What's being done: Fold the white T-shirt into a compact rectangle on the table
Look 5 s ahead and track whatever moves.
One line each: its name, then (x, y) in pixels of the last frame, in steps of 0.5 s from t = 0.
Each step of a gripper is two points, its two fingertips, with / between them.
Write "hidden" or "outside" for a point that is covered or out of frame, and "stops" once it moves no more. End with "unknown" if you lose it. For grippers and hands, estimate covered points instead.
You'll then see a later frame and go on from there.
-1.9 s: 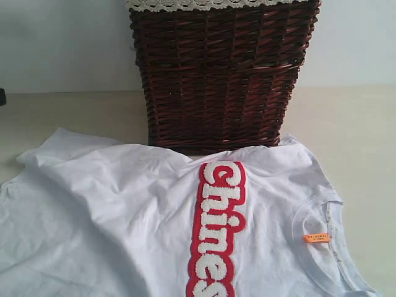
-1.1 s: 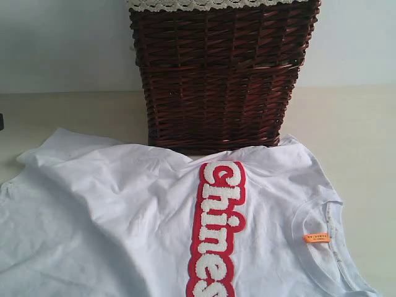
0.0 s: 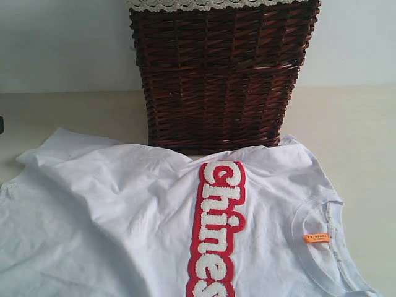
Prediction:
robot's left gripper: outside/(0, 120) (2, 125)/(2, 125) (24, 194)/(24, 194) (31, 210)/(31, 210) (15, 227)/(21, 241) (20, 240)/(20, 241) (11, 265)/(11, 267) outside outside outside (22, 262)/(22, 263)
robot's right gripper: outside outside outside (353, 179)/(362, 165) (309, 210)/(324, 187) (317, 237)/(317, 237) (330, 244)/(330, 244) (339, 237)/(339, 237) (375, 230)/(376, 229) (362, 214)/(362, 214) (321, 261)/(321, 261)

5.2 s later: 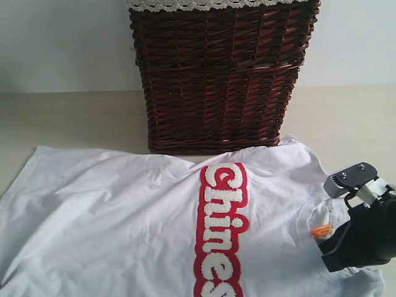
white T-shirt with red lettering: (178, 231) (178, 231) (184, 231) (191, 230) (194, 230) stops
robot's left gripper: outside outside outside outside (3, 230)/(9, 262) (3, 224)/(10, 255) (3, 211)/(17, 235) (14, 176)/(31, 195) (19, 179)/(35, 198) (19, 179)/(35, 197) outside
robot's right gripper: (320, 262)/(320, 261) (321, 261)/(321, 261) (324, 260)/(324, 260) (346, 245)/(346, 245) (359, 239)/(360, 239) (341, 240)/(364, 232) (339, 191)/(364, 179) (336, 224)/(352, 197) (340, 221)/(356, 193) (341, 222)/(357, 194) (356, 237)/(371, 191)

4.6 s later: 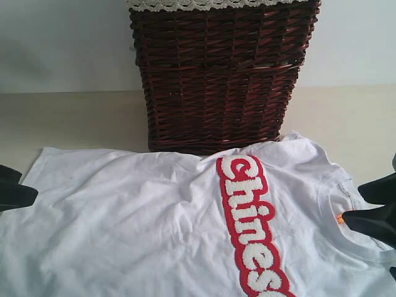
robot's left gripper: (20, 179)/(35, 198) outside outside (4, 222)/outside (4, 229)/outside (3, 235)/outside (8, 235)/outside stops
robot's right gripper: (343, 224)/(359, 196) (354, 241)/(369, 194) (349, 243)/(366, 201) (349, 243)/(365, 203) (349, 243)/(365, 203) (347, 255)/(362, 215) (347, 256)/(363, 216) (347, 256)/(363, 216) (367, 265)/(376, 220) (383, 249)/(390, 204) (368, 254)/(372, 223)

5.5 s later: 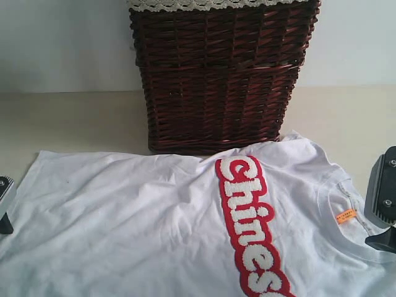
robot's right gripper: (368, 247)/(373, 217) (356, 238)/(365, 211) (344, 234)/(357, 211) (382, 261)/(371, 230) (387, 221)/(364, 189) (371, 242)/(344, 195) (364, 243)/(340, 199) (360, 243)/(338, 200) (361, 247)/(342, 205) (376, 239)/(352, 194) (365, 249)/(345, 203)

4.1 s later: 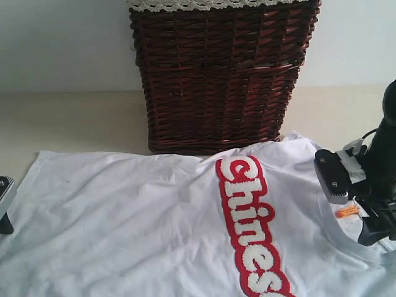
robot's right gripper: (362, 243)/(343, 201) (374, 245)/(351, 200) (363, 245)/(344, 199) (363, 252)/(343, 206) (373, 239)/(353, 192) (379, 259)/(360, 213) (378, 262)/(357, 216) stops

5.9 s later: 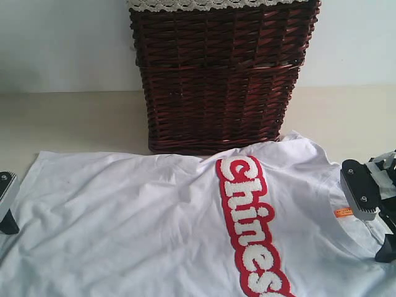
white T-shirt with red lettering: (194, 231) (194, 231) (194, 231) (194, 231) (194, 231) (194, 231) (196, 231) (198, 229) (200, 228) (200, 224) (201, 228)
robot's left gripper: (17, 236)/outside (17, 236)/outside (17, 236)/outside (17, 236)/outside (17, 236)/outside (18, 238)/outside (17, 248)/(7, 272) (12, 260)/(10, 263) (20, 256)/(19, 258) (7, 213)/(7, 216) outside
robot's right gripper: (376, 262)/(358, 216) (376, 262)/(358, 216) (376, 262)/(358, 216) (376, 262)/(358, 216) (374, 261)/(358, 216) (372, 260)/(356, 215) (366, 248)/(360, 227) (368, 236)/(367, 234) (371, 222)/(371, 220) (380, 194)/(380, 192) outside

